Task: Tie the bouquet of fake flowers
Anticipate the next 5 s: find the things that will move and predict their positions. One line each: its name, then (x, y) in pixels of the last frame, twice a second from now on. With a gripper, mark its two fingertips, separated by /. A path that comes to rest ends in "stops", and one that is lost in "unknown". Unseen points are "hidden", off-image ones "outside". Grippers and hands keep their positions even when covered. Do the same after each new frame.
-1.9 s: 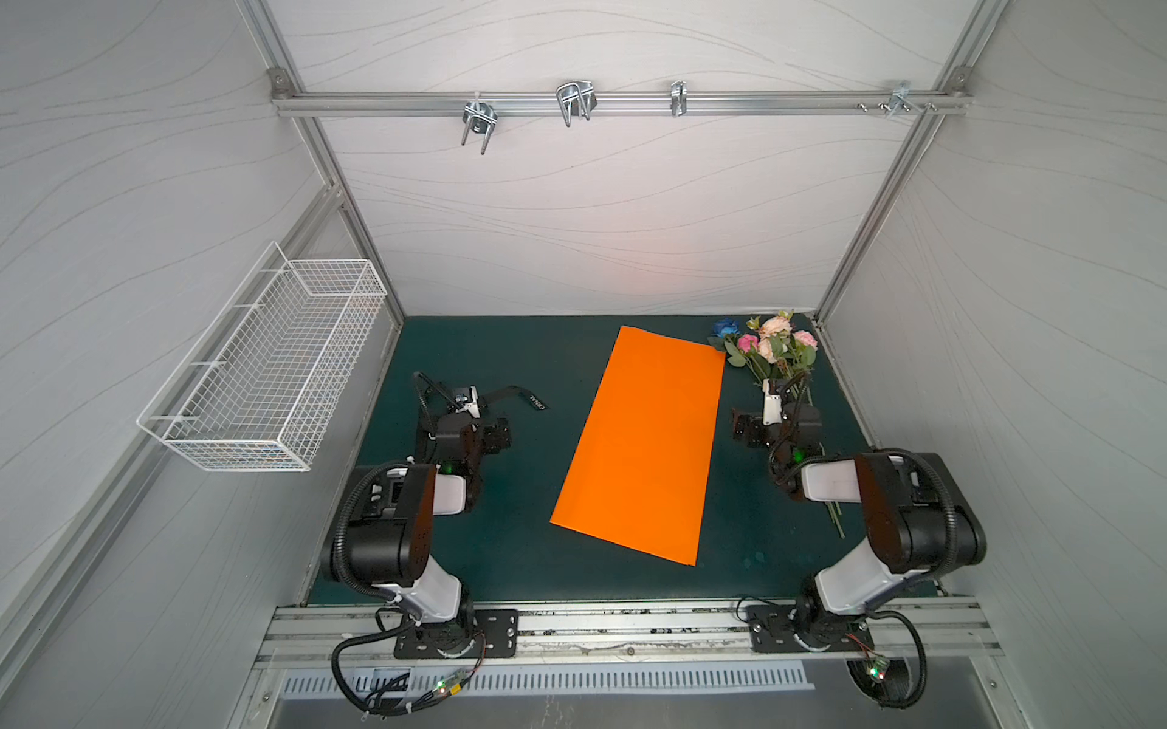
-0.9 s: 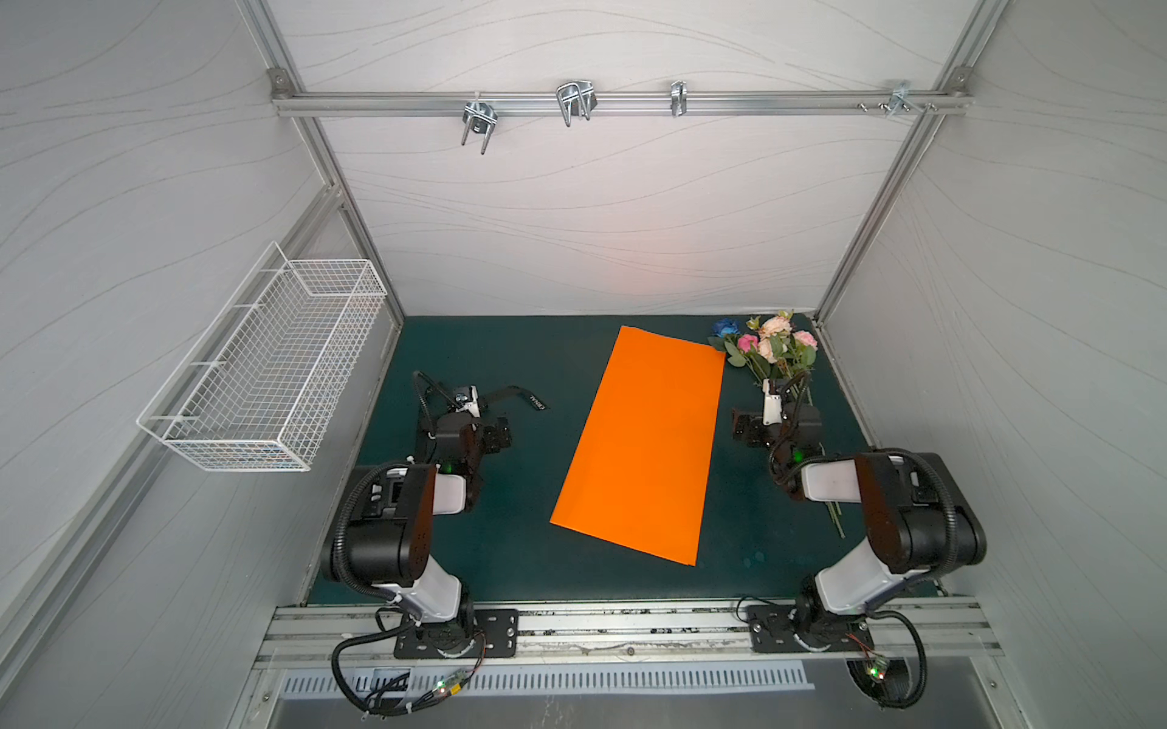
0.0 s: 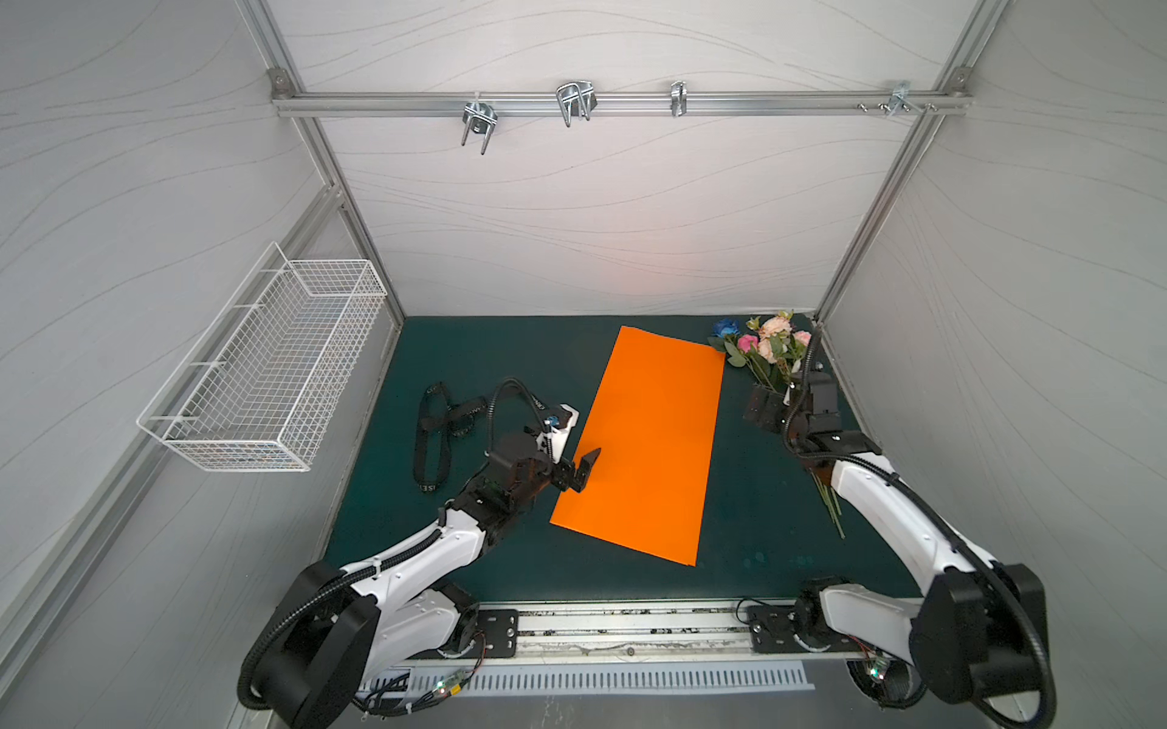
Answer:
robot's left gripper: (558, 424)/(596, 448) (550, 456)/(590, 467) (547, 479)/(577, 482) (556, 487)/(577, 487) (569, 483)/(586, 484) (570, 495)/(585, 496) (581, 492)/(581, 492) (581, 493)/(581, 493) (583, 489)/(584, 488) (587, 488)/(588, 488) (577, 494)/(589, 481)
robot's right gripper: (751, 397)/(795, 413) (702, 510)/(736, 527) (682, 531)/(715, 548) (662, 505)/(689, 524) (661, 490)/(685, 509) (665, 485)/(688, 504) (676, 478)/(700, 497) (662, 521)/(684, 533) (662, 538)/(686, 551) (656, 527)/(678, 541) (667, 519)/(667, 519)

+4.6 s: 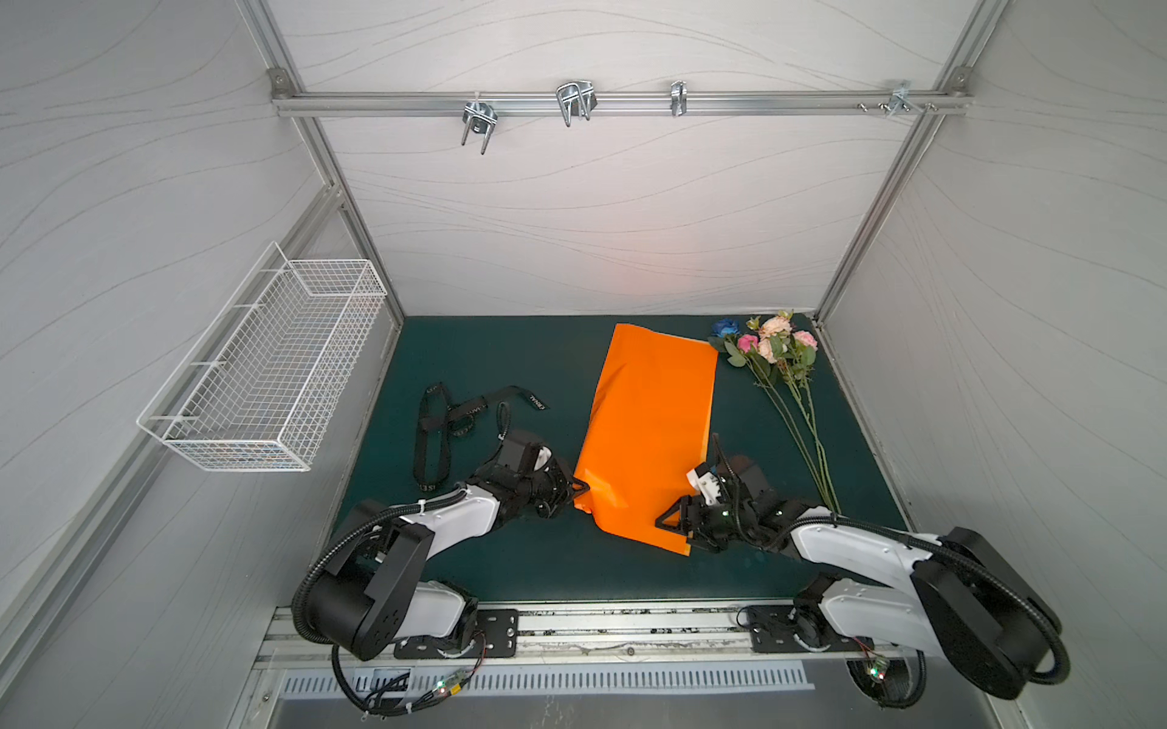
orange wrapping paper: (647, 439) (645, 439) (643, 434) (642, 432) (641, 432) (633, 438) (618, 430) (597, 413) (578, 398) (574, 402) (586, 415)
robot's left gripper: (588, 488)/(588, 488) (570, 492)/(592, 474) (604, 480)/(640, 512) (628, 476)/(653, 512) (624, 457)/(624, 457) (575, 407)/(575, 407) (561, 392)/(562, 392) (517, 369)/(517, 369) (476, 364)/(477, 364) (463, 396)/(463, 396) (464, 401)/(464, 401)
robot's right gripper: (658, 524)/(676, 536) (666, 514)/(667, 515) (663, 479)/(663, 479) (663, 479)/(663, 479) (663, 460)/(675, 468) (701, 447)/(718, 460) (673, 436)/(688, 445) (625, 420)/(641, 419) (642, 427)/(659, 424) (668, 435)/(684, 433) (695, 470)/(713, 469)

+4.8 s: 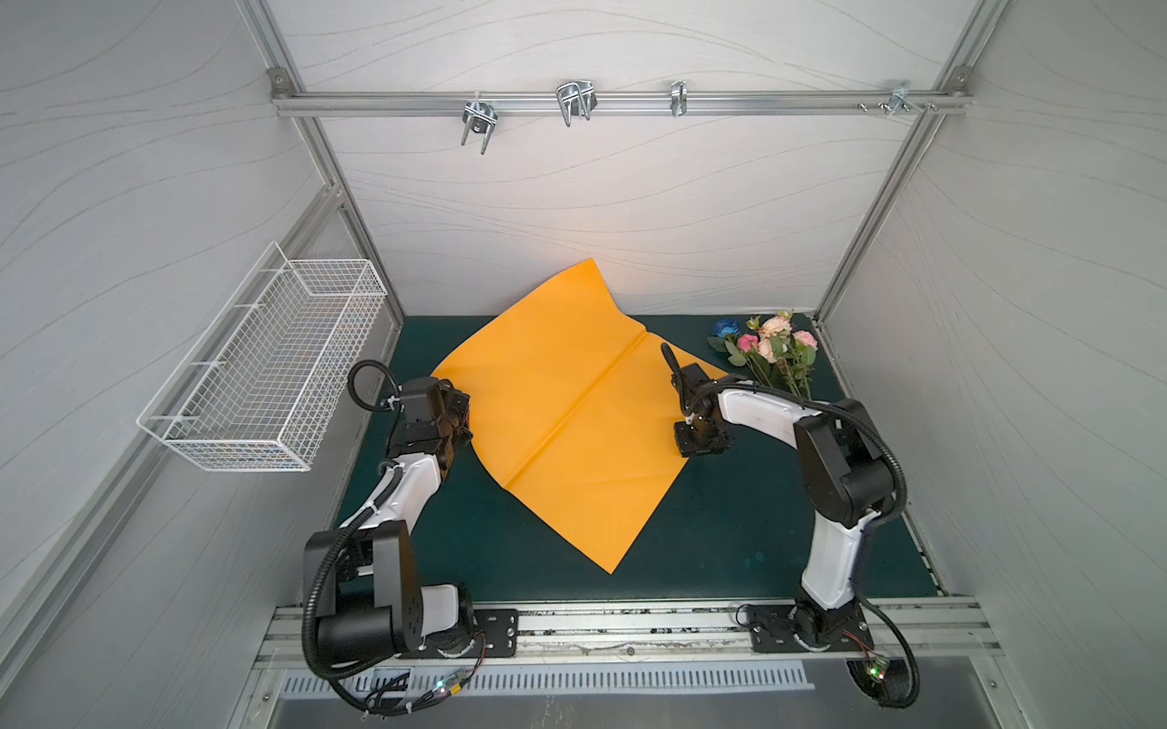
orange wrapping paper: (578, 412) (598, 419) (602, 416) (612, 429) (623, 442) (623, 451) (619, 458) stops
robot's left gripper: (456, 397)/(456, 397) (473, 400)/(473, 400) (485, 385)/(485, 385) (508, 421)/(508, 420) (495, 429)/(496, 429) (494, 415)/(494, 415) (485, 417)/(485, 417) (475, 420)/(475, 420) (473, 431)/(473, 431) (467, 434)/(468, 434) (464, 445)/(472, 427)
robot's right gripper: (685, 455)/(702, 453) (703, 479)/(721, 479) (706, 406)/(728, 409) (690, 389)/(711, 389) (696, 434)/(718, 434) (696, 470)/(719, 470) (705, 499)/(728, 499) (698, 467)/(720, 468) (699, 445)/(720, 447) (701, 430)/(722, 431) (736, 414)/(759, 419)

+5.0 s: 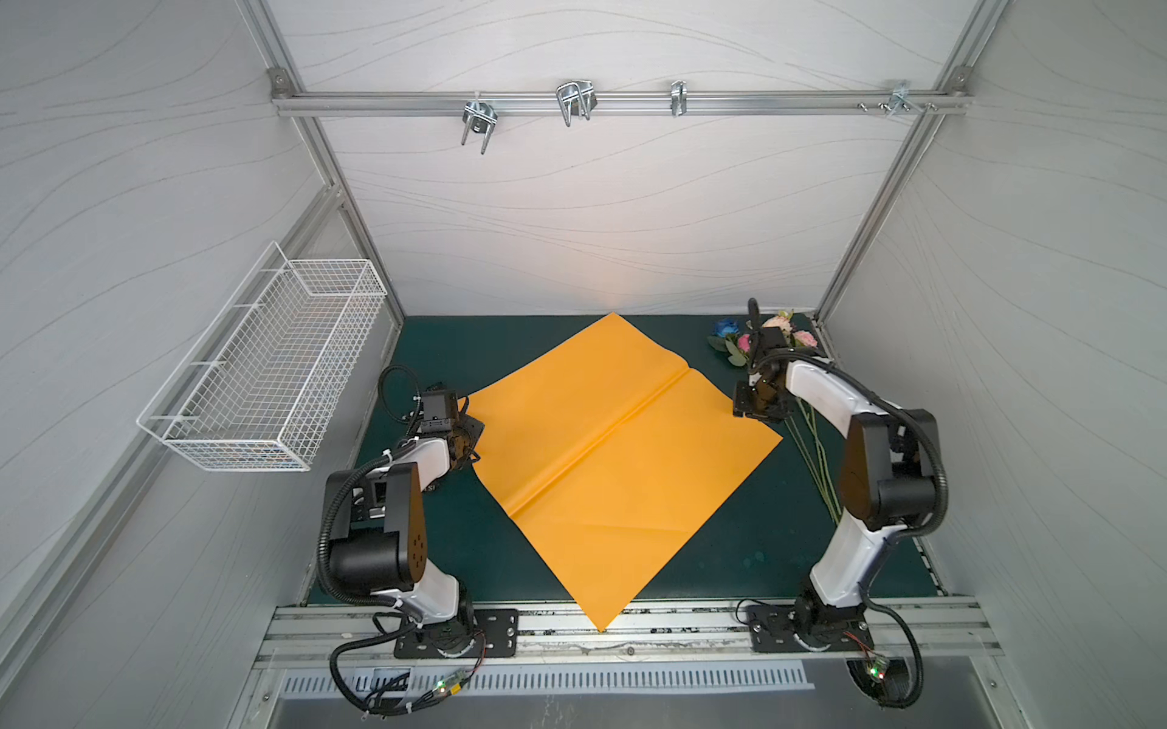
bright pink rose: (782, 405) (782, 405) (783, 405) (773, 398) (715, 371) (674, 375) (632, 379) (598, 383) stops
blue rose: (766, 390) (766, 390) (768, 391) (776, 397) (773, 397) (773, 397) (773, 397) (773, 396) (771, 392) (766, 384) (725, 369)
cream flower spray: (795, 397) (795, 397) (800, 398) (821, 399) stops
robot's left gripper: (464, 445)/(472, 427) (450, 432)/(473, 395) (463, 431)/(490, 397) (466, 430)/(493, 397) (476, 433)/(505, 402) (483, 435)/(511, 405) stops
robot's right gripper: (736, 414)/(759, 419) (793, 408)/(810, 414) (780, 409)/(793, 412) (780, 398)/(781, 398) (691, 371)/(693, 371) (607, 378)/(608, 378) (600, 376)/(615, 378) (733, 365)/(753, 370) (763, 390)/(781, 394) (771, 378)/(772, 378) (719, 344)/(719, 344)

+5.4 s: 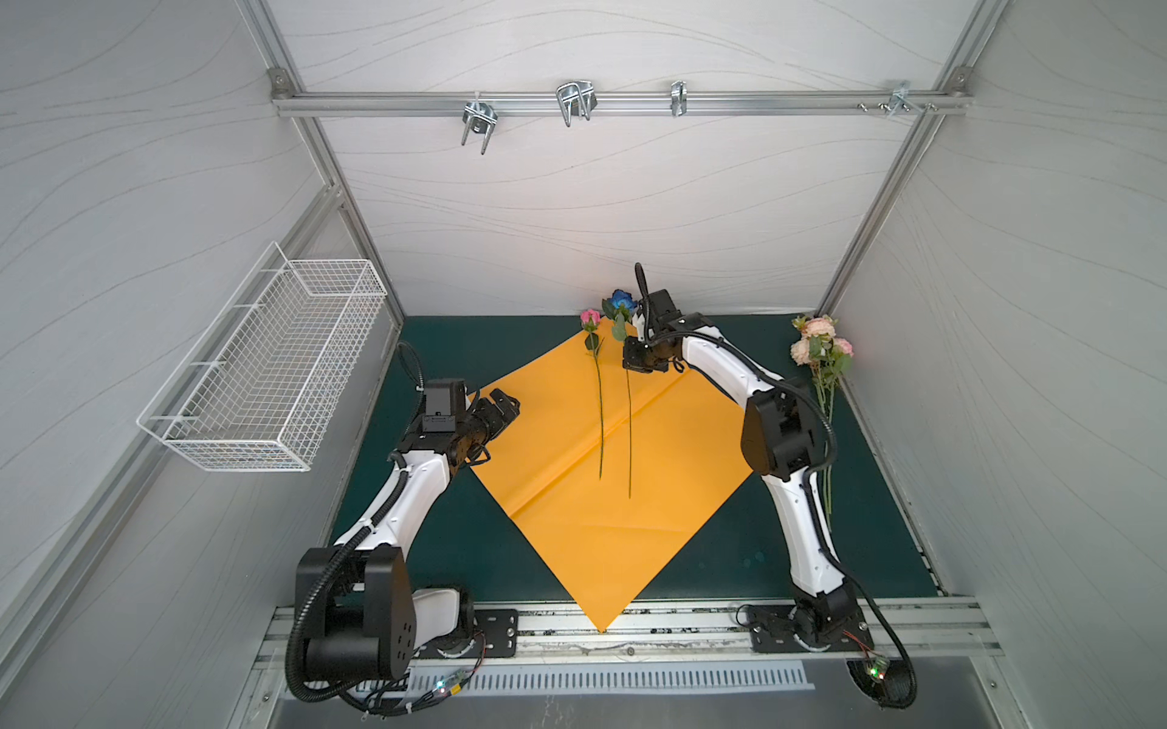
light pink flower spray: (828, 414) (828, 414) (828, 414) (828, 414) (828, 414) (826, 412) (815, 409) (808, 408) (802, 403) stops
cream flower spray: (821, 399) (821, 399) (821, 399) (821, 399) (821, 399) (819, 399) (809, 398) (801, 397) stops
robot's right gripper: (627, 364)/(627, 364) (609, 363)/(611, 364) (618, 361)/(634, 364) (799, 373)/(820, 384) (817, 412)/(838, 425) (811, 409)/(829, 419) (811, 424)/(812, 424) (796, 415)/(803, 418) (794, 417)/(805, 422) (798, 414)/(805, 418) (809, 397)/(810, 398)

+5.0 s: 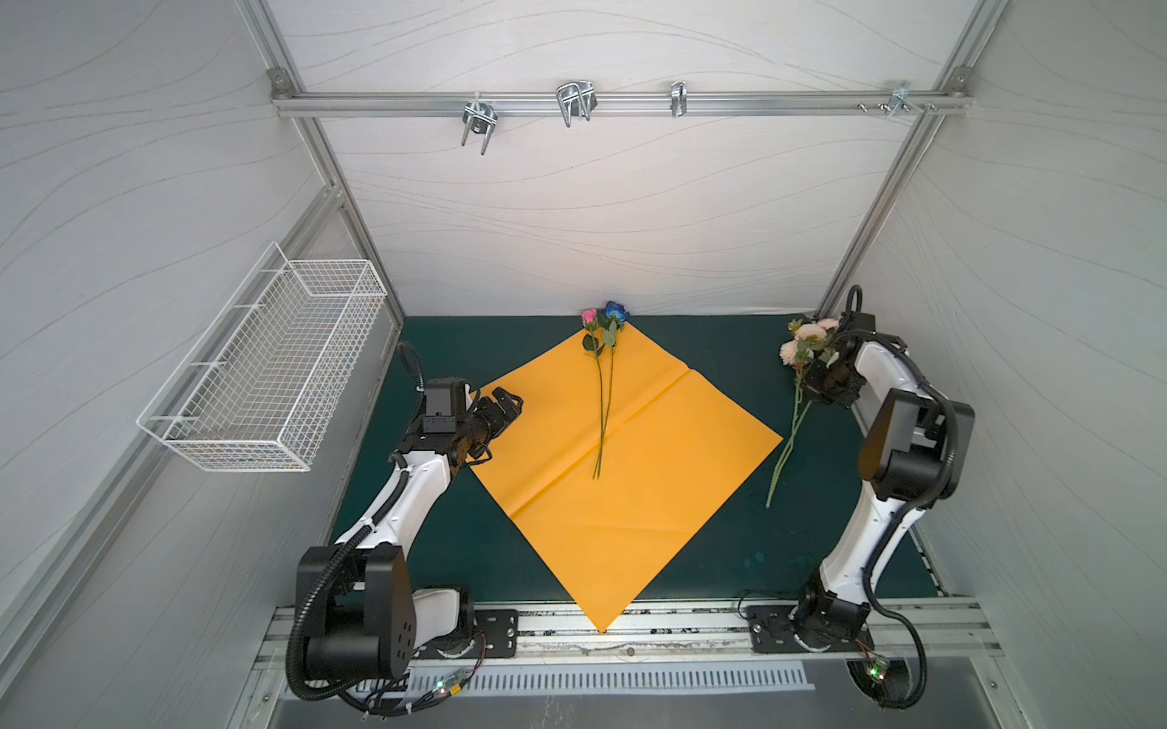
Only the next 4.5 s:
light pink flower spray: (802, 399) (677, 335) (619, 351) (603, 362) (601, 377) stops
cream flower spray: (795, 394) (795, 394) (795, 394) (795, 394) (795, 394) (795, 394) (795, 394) (795, 394) (783, 382) (663, 365)
robot's right gripper: (809, 397)/(810, 398) (676, 344)/(677, 344) (618, 360)/(619, 360) (599, 370)/(600, 371) (600, 371)/(607, 375) (629, 359)/(642, 364) (781, 401)/(799, 412) (782, 413)/(795, 421) (788, 403)/(789, 403) (658, 379)/(658, 379)

